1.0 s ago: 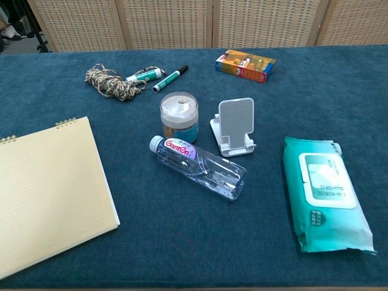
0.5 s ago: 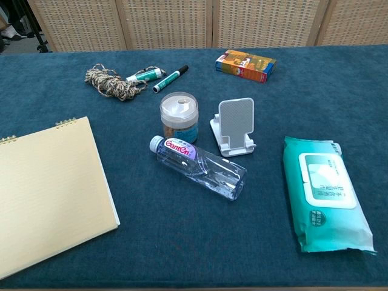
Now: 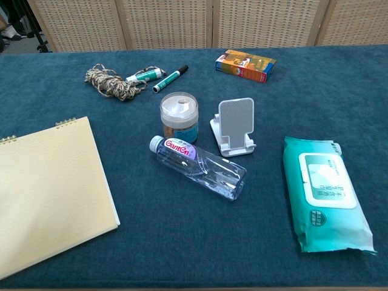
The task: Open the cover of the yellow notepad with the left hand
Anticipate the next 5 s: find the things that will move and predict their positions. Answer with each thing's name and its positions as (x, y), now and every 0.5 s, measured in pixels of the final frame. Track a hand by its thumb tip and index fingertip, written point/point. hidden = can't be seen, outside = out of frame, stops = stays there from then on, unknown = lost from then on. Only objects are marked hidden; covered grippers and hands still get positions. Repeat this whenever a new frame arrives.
yellow spiral notepad: (48, 192) (48, 192) (48, 192) (50, 190) (50, 190) (49, 192) (49, 196) (49, 201) (41, 179) (38, 158) (38, 153)
left robot hand: outside (0, 230)/(5, 193) (0, 236)/(14, 198) (0, 239)/(22, 199) (0, 238)/(14, 219) (0, 217)/(14, 181) (0, 193)/(8, 154) outside outside outside outside

